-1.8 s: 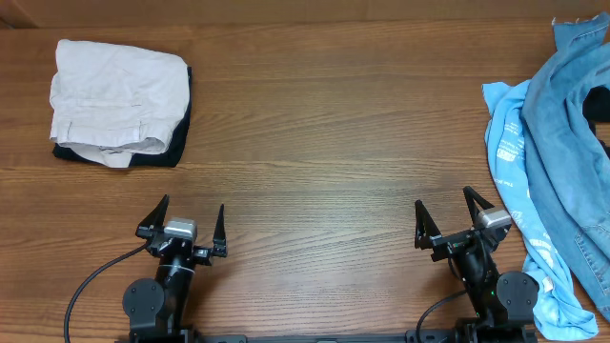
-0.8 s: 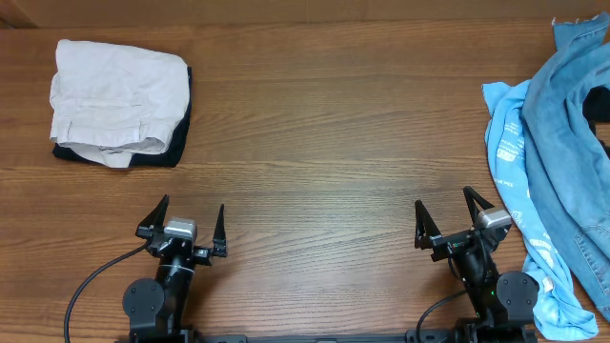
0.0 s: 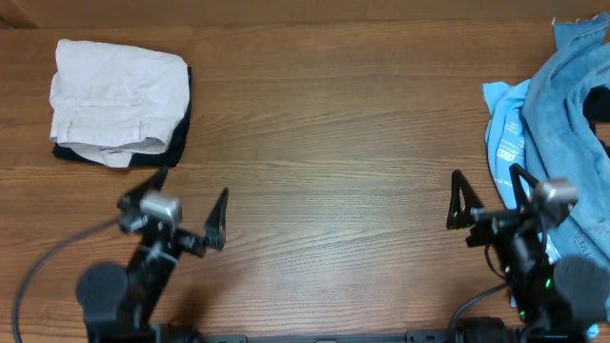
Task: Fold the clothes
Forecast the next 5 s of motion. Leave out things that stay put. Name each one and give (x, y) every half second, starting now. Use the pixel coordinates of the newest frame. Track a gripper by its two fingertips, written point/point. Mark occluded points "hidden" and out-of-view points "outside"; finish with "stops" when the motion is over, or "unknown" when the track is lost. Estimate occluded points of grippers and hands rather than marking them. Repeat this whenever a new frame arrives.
blue denim jeans: (578, 152) (578, 152) (578, 152) (578, 152) (577, 151) (577, 149) (577, 147) (553, 107) (419, 99) (391, 96) (385, 95)
robot's left gripper: (168, 172)/(225, 191) (193, 124)/(233, 120) (205, 74)/(248, 68) (241, 74)/(292, 86) (243, 78)/(293, 94) (243, 78)/(292, 96) (244, 75)/(293, 94) (212, 27)/(271, 39) (124, 26)/(189, 21) (127, 35)/(190, 31) (272, 82)/(315, 118)
robot's right gripper: (454, 173)/(509, 167) (421, 93)/(466, 103) outside outside outside outside outside (530, 63)/(530, 63) (333, 93)/(333, 93) (264, 79)/(305, 70) (495, 45)/(536, 73)

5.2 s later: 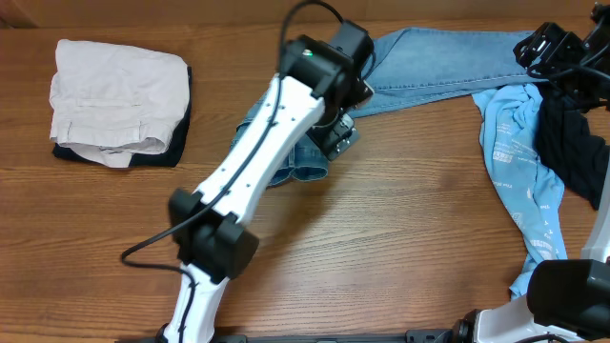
blue denim jeans: (385, 95) (381, 95) (361, 93) (341, 91) (335, 91) (330, 91) (324, 91) (315, 111) (306, 130) (301, 144) (301, 152)
robot's left gripper: (304, 113)/(335, 147) (298, 142)/(302, 146) (193, 69)/(195, 69) (192, 54)/(244, 59) (235, 129)/(274, 148) (225, 157)/(256, 175) (224, 118)/(224, 118) (196, 33)/(196, 33) (240, 58)/(240, 58) (197, 73)/(197, 73) (203, 65)/(205, 65)
robot's right gripper: (514, 49)/(554, 80) (505, 60)/(544, 89) (503, 62)/(542, 90) (494, 62)/(534, 88) (485, 76)/(524, 101) (484, 72)/(522, 97) (485, 69)/(523, 94) (504, 63)/(541, 88) (496, 82)/(533, 109) (441, 73)/(466, 88) (412, 100)/(441, 112)

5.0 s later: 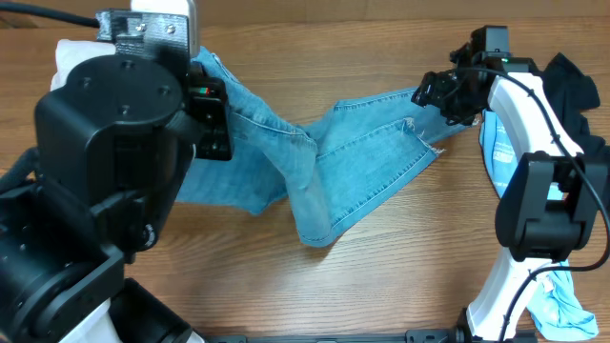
blue denim jeans: (301, 152) (301, 152) (305, 147) (325, 127) (339, 142) (343, 121) (337, 115) (335, 115) (335, 108) stops
robot's left gripper: (203, 65)/(205, 65) (217, 59)/(221, 60) (214, 59)/(217, 59) (164, 45)/(169, 45) (109, 86)/(111, 86) (181, 2)/(181, 2) (201, 19)/(201, 19) (174, 36)/(175, 35) (139, 42)/(184, 28) (95, 37)/(162, 22) (143, 97)/(143, 97)
robot's right gripper: (412, 100)/(441, 112) (396, 120)/(422, 121) (405, 120)/(406, 120) (545, 9)/(545, 9) outside outside outside (554, 8)/(554, 8) outside/(575, 24) outside/(588, 30) (525, 9)/(566, 39)

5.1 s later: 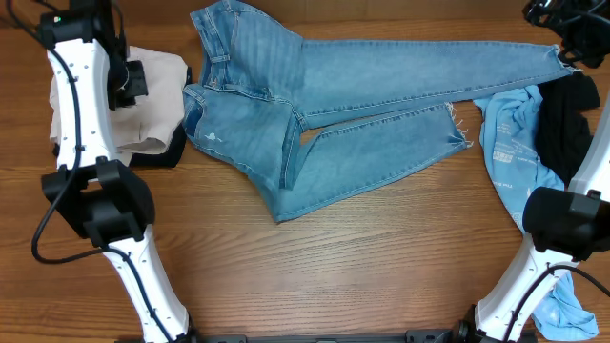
blue denim jeans: (335, 108) (335, 108) (335, 108) (335, 108) (335, 108) (335, 108) (329, 109) (309, 113) stops
folded beige garment: (118, 102) (116, 99) (86, 89) stops
folded dark garment: (124, 115) (123, 113) (94, 105) stops
robot's left gripper: (133, 103)/(133, 103) (144, 118)/(144, 118) (109, 112)/(110, 112) (72, 103)/(102, 98) (180, 67)/(213, 72) (192, 105)/(223, 109) (193, 98)/(194, 98) (118, 66)/(171, 64) (63, 35)/(135, 32) (67, 42)/(137, 37) (73, 47)/(141, 42)
robot's right gripper: (526, 10)/(567, 41) (527, 17)/(569, 47) (529, 22)/(572, 52) (529, 22)/(573, 52) (530, 22)/(573, 52) (529, 23)/(572, 53) (530, 21)/(573, 51) (519, 44)/(563, 73) (449, 117)/(488, 130) (440, 127)/(465, 133) (452, 138)/(452, 138)

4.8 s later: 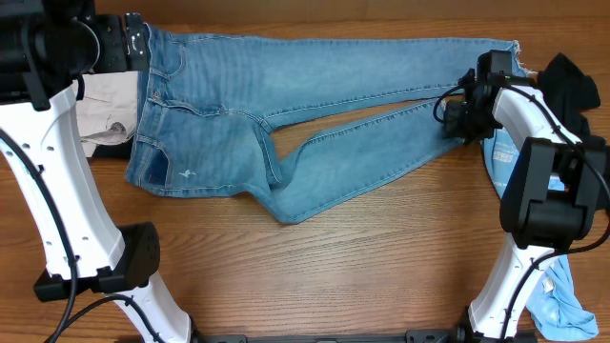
blue denim jeans: (305, 113) (310, 114) (318, 117) (323, 118) (323, 118) (323, 118) (323, 118) (325, 117) (325, 117) (325, 125) (324, 133)
robot's left gripper: (72, 47)/(141, 42) (73, 47)/(141, 42) (73, 48)/(141, 42) (80, 55)/(148, 45) (97, 168)/(157, 139) (154, 206)/(173, 171) (172, 200)/(185, 176) (178, 168)/(178, 167) (175, 166)/(175, 165) (172, 176)/(172, 176) (155, 172)/(155, 171)
robot's right gripper: (446, 130)/(456, 132) (506, 104)/(506, 104) (558, 119)/(564, 123) (567, 94)/(608, 129) (581, 118)/outside (525, 149)/(552, 185) (514, 144)/(541, 173) (522, 144)/(541, 168) (476, 168)/(488, 193) (476, 168)/(483, 181) (507, 177)/(507, 177)

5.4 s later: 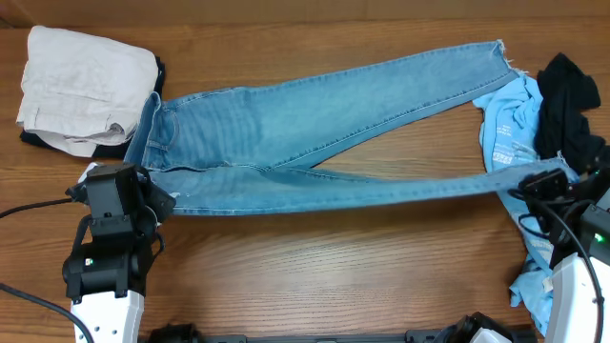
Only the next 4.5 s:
blue denim jeans: (324, 139) (316, 125) (311, 118) (308, 117) stops
robot's left gripper: (144, 197)/(145, 196) (146, 150)/(146, 150) (151, 123)/(151, 122) (154, 117)/(154, 116) (139, 125)/(160, 94) (133, 120)/(169, 93) (155, 128)/(200, 114) (204, 125)/(250, 120) (198, 124)/(245, 118) (198, 122)/(245, 116)
robot's right gripper: (530, 179)/(530, 179) (507, 98)/(507, 98) (496, 65)/(496, 66) (471, 52)/(471, 53) (460, 34)/(484, 59) (449, 39)/(479, 61) (450, 59)/(486, 80) (491, 48)/(530, 64) (486, 66)/(515, 86) (519, 94)/(524, 99)

